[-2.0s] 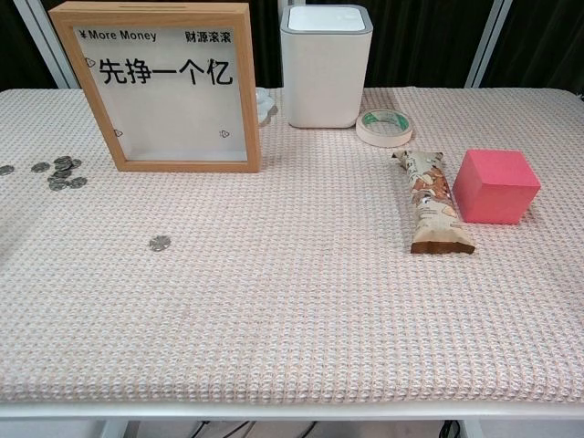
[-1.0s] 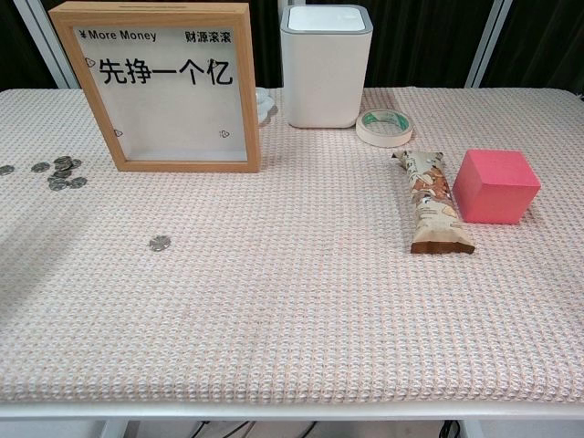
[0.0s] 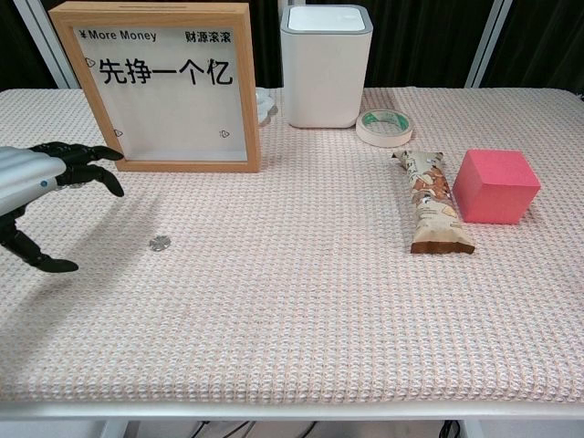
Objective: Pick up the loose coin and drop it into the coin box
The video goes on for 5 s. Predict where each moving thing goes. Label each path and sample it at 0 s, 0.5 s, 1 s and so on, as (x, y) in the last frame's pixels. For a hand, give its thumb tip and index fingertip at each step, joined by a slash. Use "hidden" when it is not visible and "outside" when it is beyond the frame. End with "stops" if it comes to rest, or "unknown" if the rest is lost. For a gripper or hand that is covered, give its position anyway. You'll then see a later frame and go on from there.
silver coin: (160, 243) (160, 243) (160, 243) (160, 243) (159, 243) (157, 241) (158, 238) (160, 240) (161, 239) (161, 236) (121, 221)
left robot hand: (78, 267)/(122, 195) (114, 275)/(147, 216) (142, 267)/(169, 217) (148, 259)/(169, 230) (151, 257)/(166, 240) (147, 251)/(162, 239) (154, 246)/(161, 235) (160, 245)/(162, 235) (164, 242)/(160, 236) (164, 237)/(159, 231) (125, 222)/(119, 217)

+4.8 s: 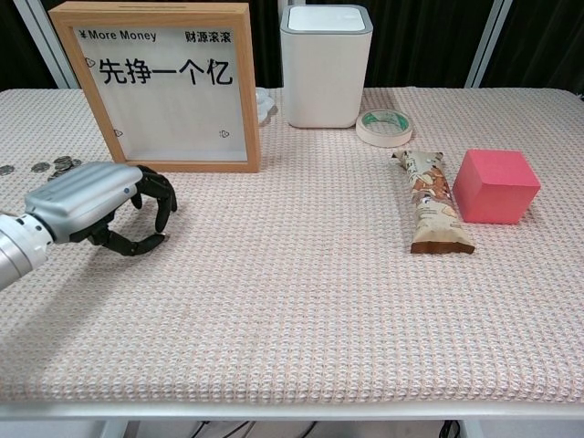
silver coin: (161, 235) (61, 199) (2, 177) hidden hidden hidden hidden hidden (144, 2) (168, 83) (190, 148)
left robot hand: (164, 236)/(159, 231) (66, 202)/(60, 196) (7, 181)/(1, 174) outside outside outside outside outside (141, 2)/(149, 0) outside outside

